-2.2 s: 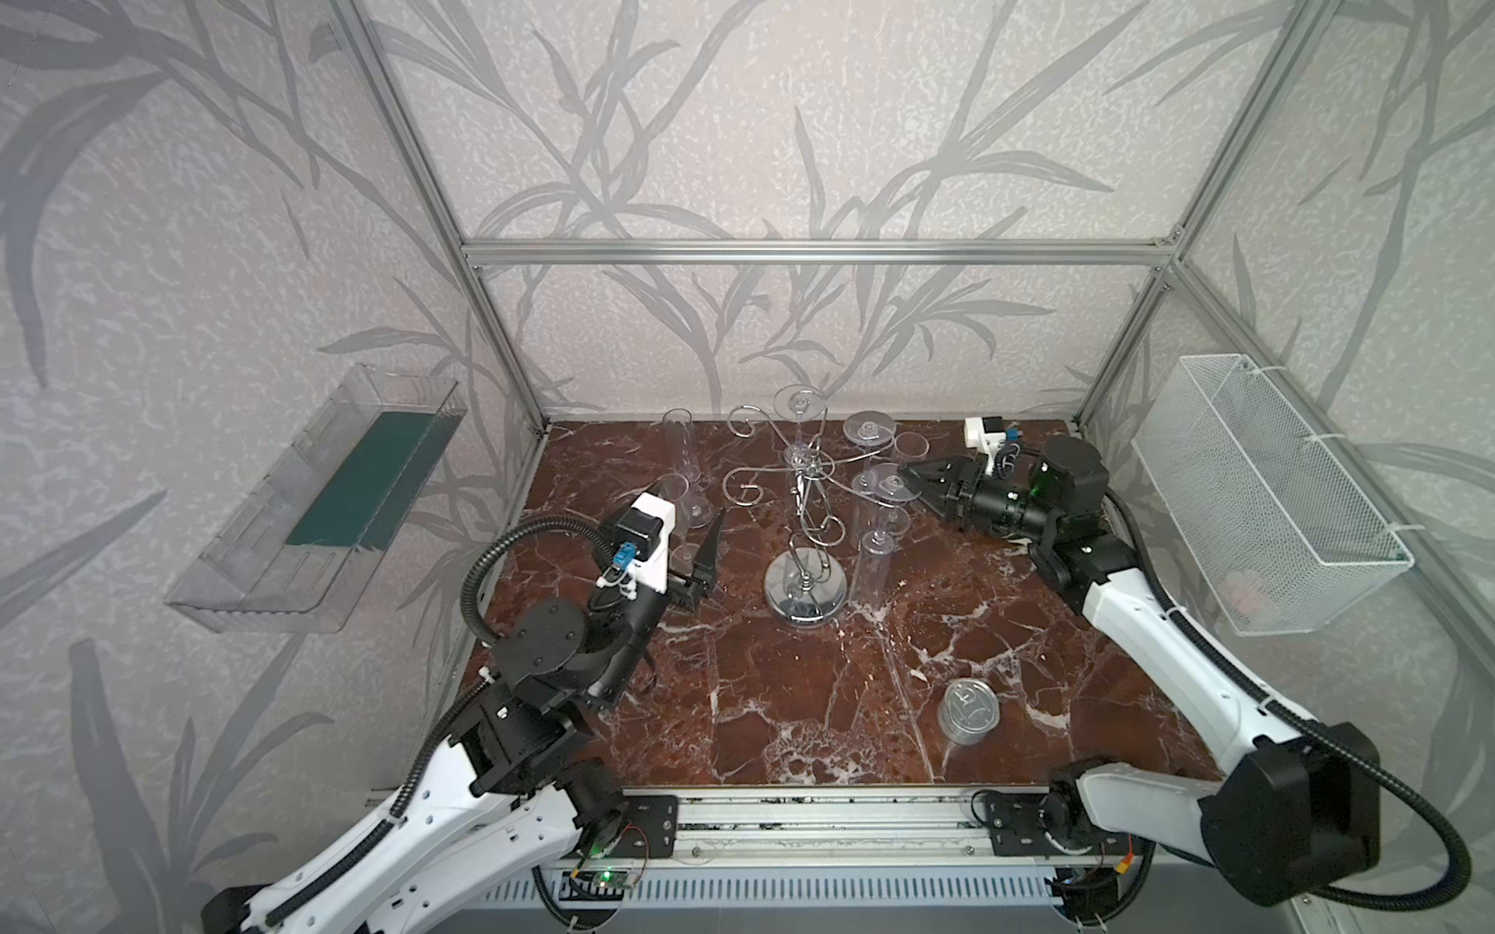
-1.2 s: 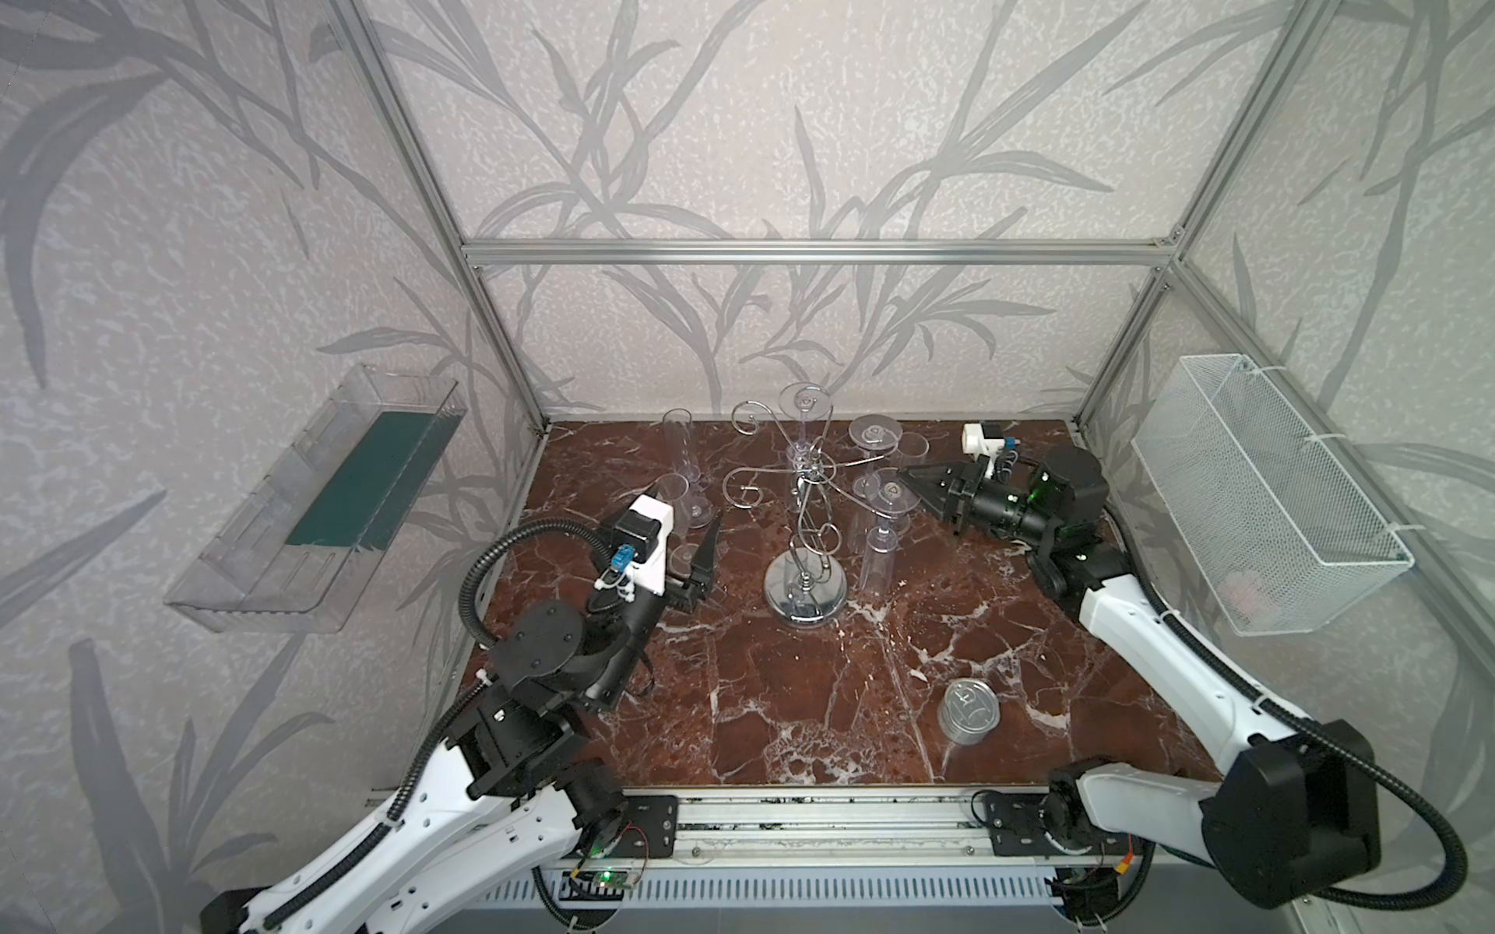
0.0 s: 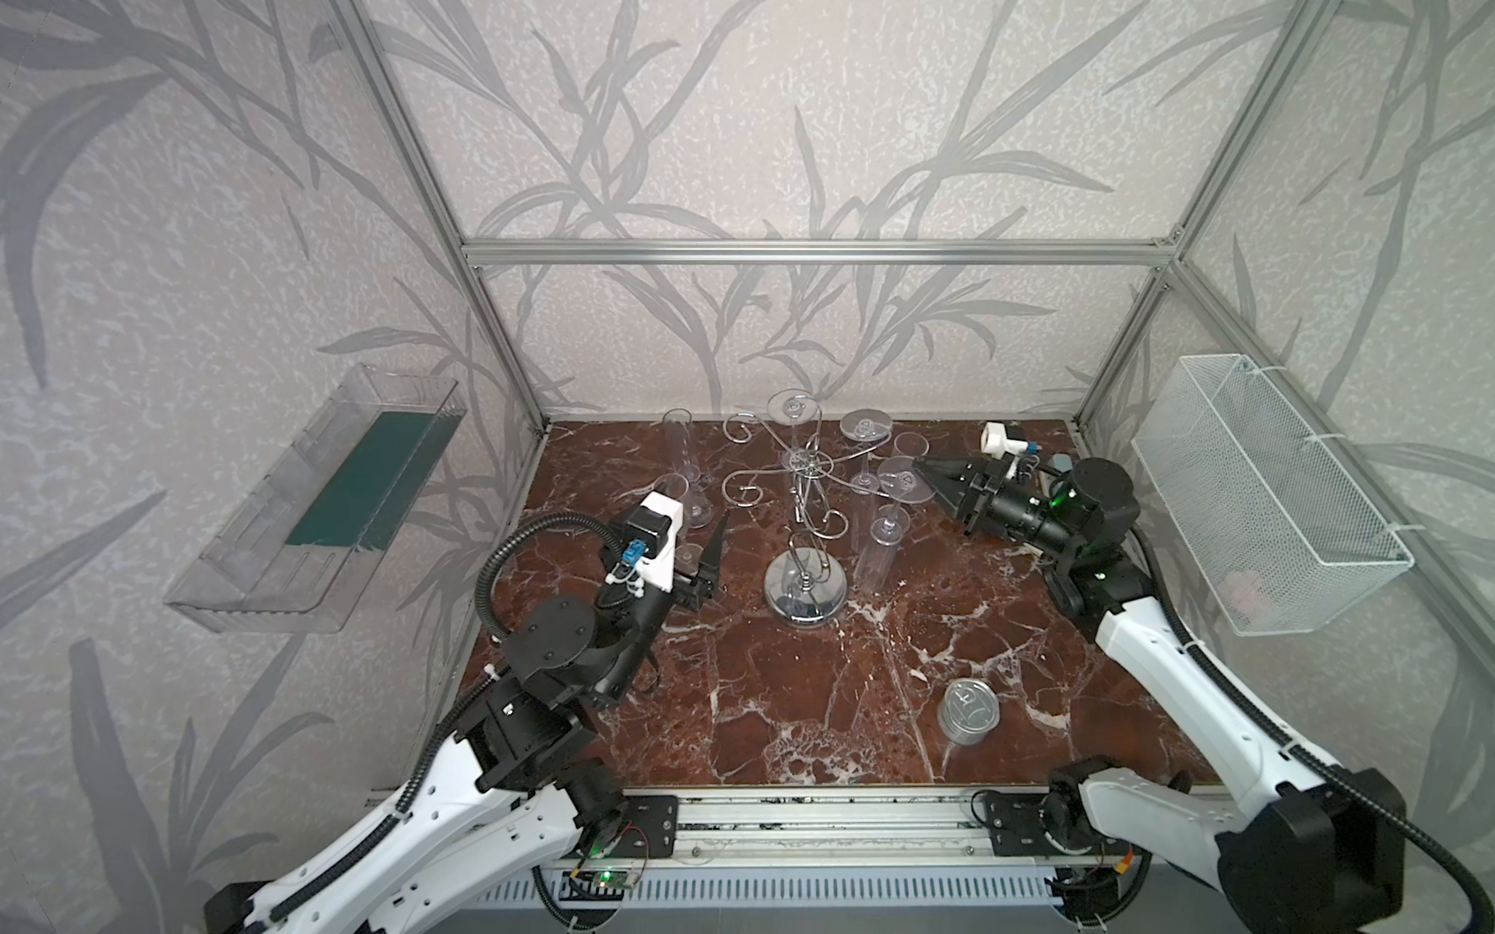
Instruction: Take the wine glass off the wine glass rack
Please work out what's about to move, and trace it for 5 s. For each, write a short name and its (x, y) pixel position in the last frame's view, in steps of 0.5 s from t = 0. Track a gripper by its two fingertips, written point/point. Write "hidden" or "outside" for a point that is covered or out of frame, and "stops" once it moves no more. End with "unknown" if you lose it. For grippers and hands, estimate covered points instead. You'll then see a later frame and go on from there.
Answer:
clear wine glass: (885, 535) (874, 532) (865, 525) (877, 514) (919, 521) (962, 528) (1026, 496) (996, 474) (961, 443) (909, 434) (859, 446)
robot's left gripper: (676, 485)/(733, 512) (673, 485)/(730, 512) (662, 487)/(720, 513) (657, 490)/(715, 516) (658, 490)/(716, 515) (655, 490)/(713, 515) (654, 490)/(713, 515) (666, 490)/(724, 515) (680, 483)/(739, 512) (706, 460)/(763, 495) (773, 484)/(813, 533)
robot's right gripper: (914, 461)/(913, 463) (896, 459)/(896, 460) (886, 447)/(885, 449) (899, 438)/(899, 439) (944, 443)/(943, 445) (992, 459)/(992, 460) (1024, 447)/(1025, 448) (951, 473)/(953, 472) (895, 503)/(896, 501) (852, 548)/(853, 545) (808, 587)/(808, 585)

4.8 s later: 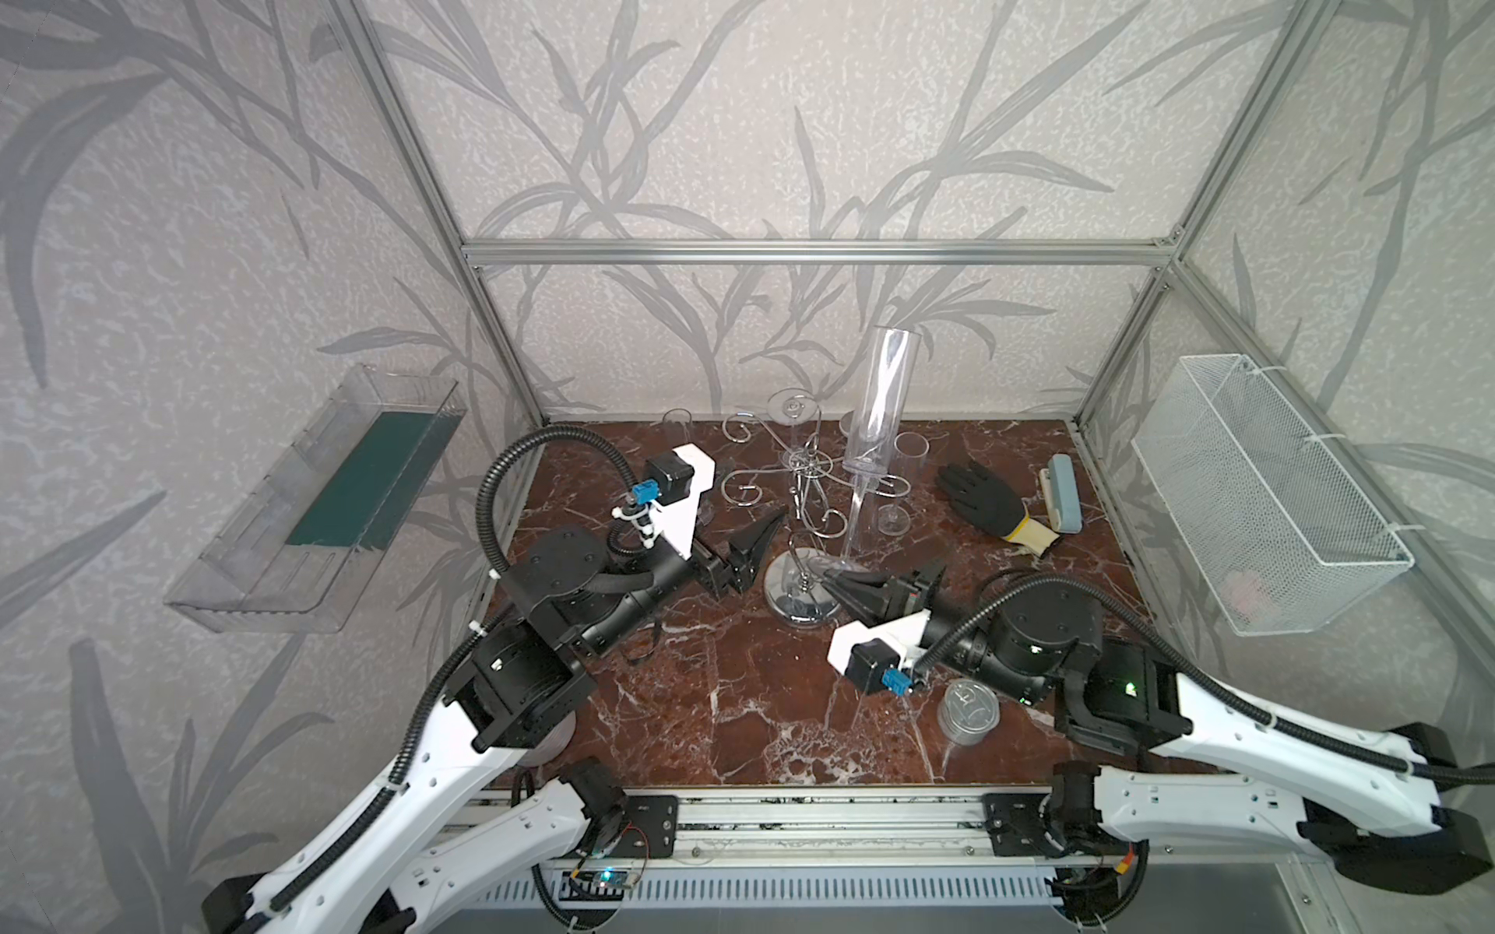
clear wine glass: (871, 444) (841, 448) (822, 460) (822, 453) (818, 451) (774, 447) (736, 445) (726, 449) (731, 453) (750, 455) (774, 459)
robot's left gripper: (739, 466)/(788, 509) (814, 510)/(840, 560) (829, 524)/(839, 548) (840, 535)/(841, 537) (836, 529)/(837, 531) (794, 507)/(795, 509) (756, 502)/(758, 504) (745, 503)/(747, 506) (743, 502)/(745, 504) (753, 509)/(756, 511) (765, 517)/(767, 519)
robot's right gripper: (824, 578)/(825, 575) (798, 590)/(798, 587) (787, 594)/(787, 592) (786, 590)/(786, 589) (779, 615)/(783, 582) (784, 624)/(815, 579) (855, 591)/(923, 523) (897, 488)/(972, 433) (826, 484)/(876, 420) (785, 486)/(813, 420) (766, 481)/(791, 420)

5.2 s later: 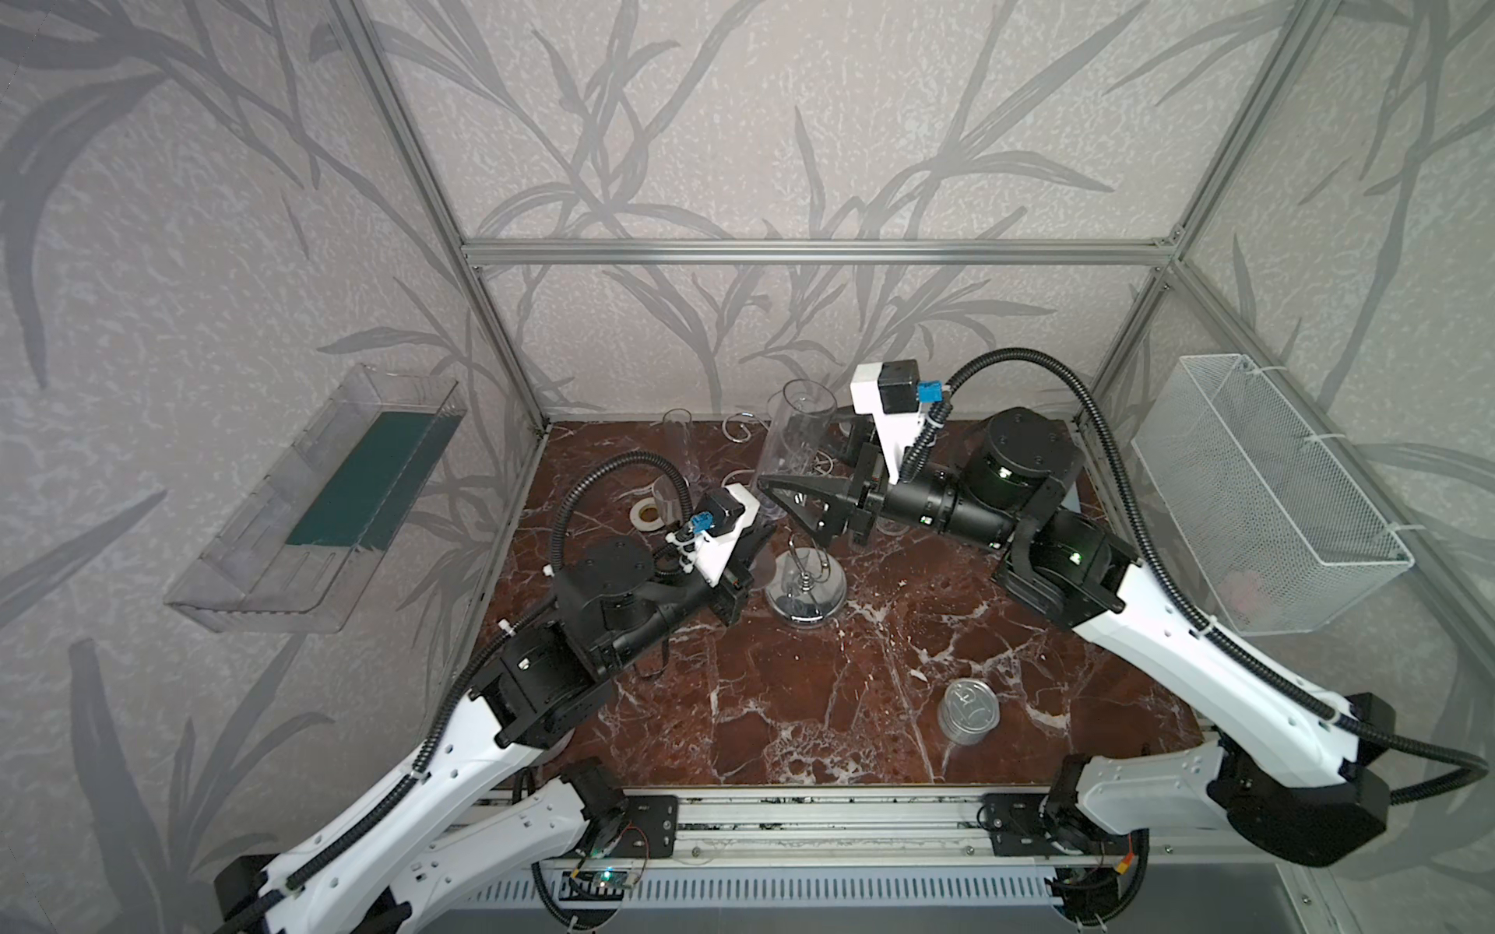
clear wine glass: (785, 462) (790, 467) (793, 468) (807, 482) (894, 529) (950, 557) (959, 569) (948, 561) (929, 548) (913, 535) (911, 532)
robot's left gripper: (773, 523)/(775, 526) (777, 527)/(779, 529) (771, 521)/(780, 531) (745, 504)/(777, 533) (718, 491)/(754, 515) stops
robot's right gripper: (762, 478)/(786, 421) (766, 462)/(781, 427) (766, 456)/(779, 427) (789, 465)/(802, 437) (880, 503)/(899, 476) (935, 531)/(962, 511) (925, 548)/(953, 532) (915, 528)/(941, 517) (909, 515)/(933, 506) (902, 506)/(925, 499) (899, 507)/(930, 497)

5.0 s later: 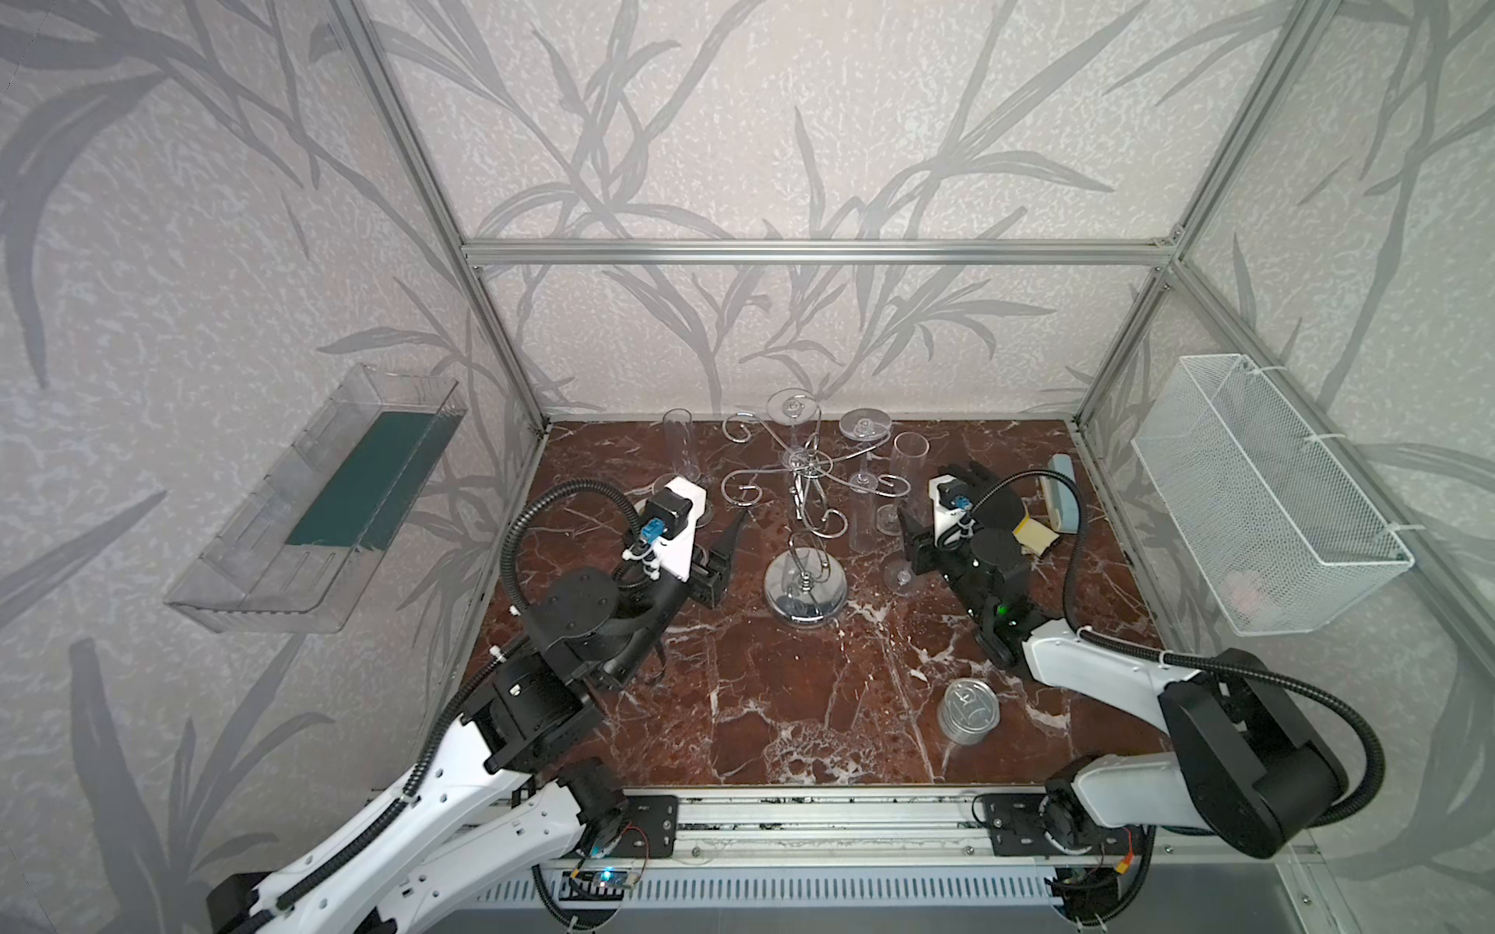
robot's left gripper: (710, 487)/(748, 509) (706, 487)/(745, 509) (702, 487)/(741, 509) (700, 486)/(739, 508) (700, 486)/(739, 508) (692, 492)/(732, 513) (682, 497)/(722, 518) stops
robot's right gripper: (900, 507)/(929, 497) (900, 504)/(945, 490) (923, 505)/(972, 490) (946, 463)/(996, 451) (903, 418)/(933, 414) (877, 415)/(894, 423) (864, 403)/(873, 414) (858, 406)/(862, 413) (858, 404)/(860, 409) stops

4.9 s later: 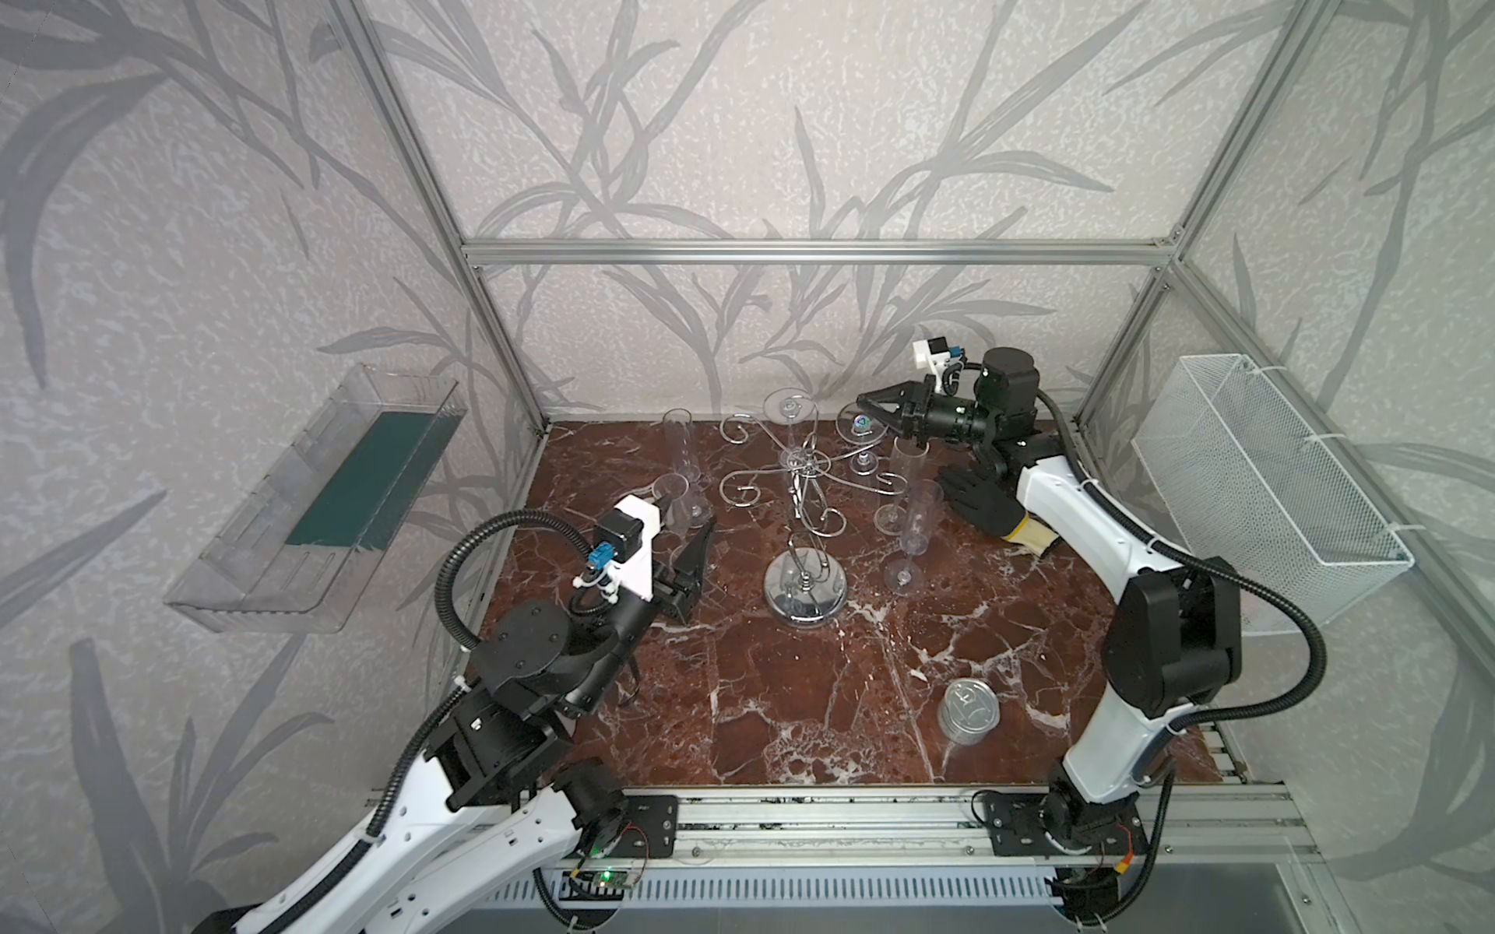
clear wine glass: (862, 467) (860, 461) (857, 455) (862, 456) (867, 458) (843, 467) (836, 427) (871, 392) (904, 361) (918, 363) (883, 403)
robot's left gripper: (679, 497)/(719, 518) (680, 498)/(719, 518) (678, 500)/(718, 520) (678, 501)/(718, 521) (679, 501)/(718, 522) (677, 505)/(717, 525) (665, 508)/(705, 528) (668, 508)/(711, 530) (726, 477)/(770, 508) (759, 465)/(797, 499) (808, 484)/(838, 522)
robot's right gripper: (857, 399)/(857, 400) (857, 389)/(857, 391) (860, 382)/(860, 384) (873, 370)/(873, 371) (877, 384)/(877, 386) (849, 391)/(849, 392) (836, 358)/(836, 359) (859, 313)/(859, 314) (901, 337)/(902, 335) (866, 447)/(867, 444) (831, 524)/(832, 521)

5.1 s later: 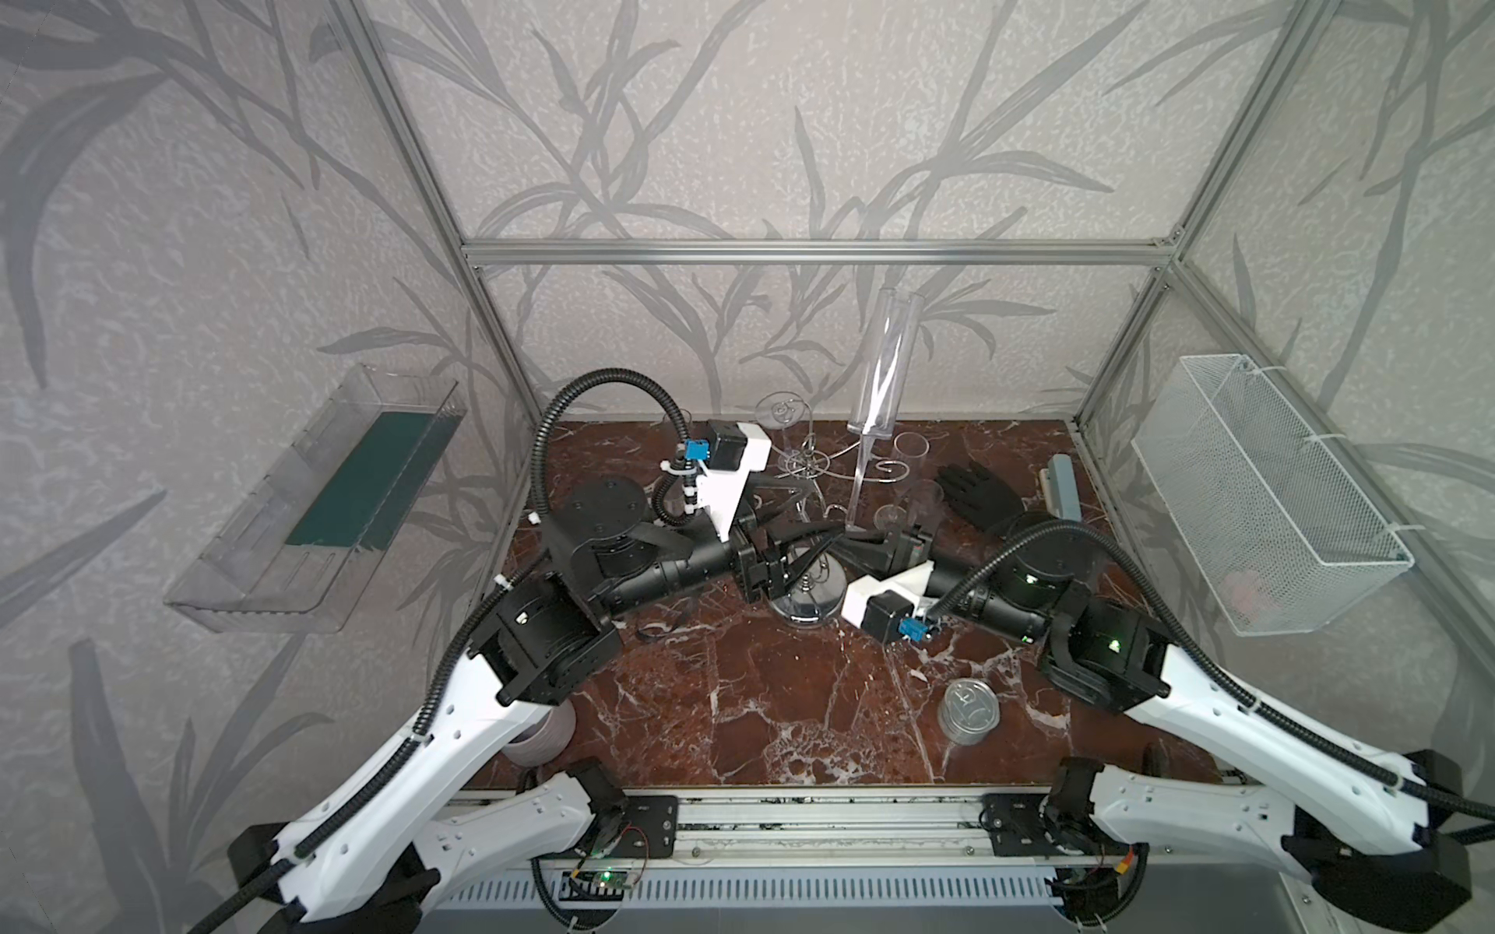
clear wine glass: (876, 411) (848, 430) (832, 441) (832, 441) (800, 443) (783, 451) (790, 460) (796, 465) (802, 469) (811, 474) (881, 549)
robot's left gripper: (814, 488)/(843, 527) (832, 506)/(856, 543) (838, 512)/(850, 528) (844, 514)/(846, 517) (818, 507)/(820, 510) (791, 506)/(793, 509) (789, 516)/(791, 519) (792, 525)/(794, 528) (793, 527)/(795, 530) (777, 511)/(804, 544) (736, 494)/(770, 522)
robot's right gripper: (823, 538)/(823, 535) (799, 568)/(799, 565) (786, 579)/(786, 577) (782, 583)/(783, 573) (792, 615)/(805, 567) (895, 477)/(949, 415) (825, 450)/(858, 397) (785, 445)/(810, 395) (773, 439)/(789, 409) (786, 445)/(802, 415) (861, 509)/(877, 478)

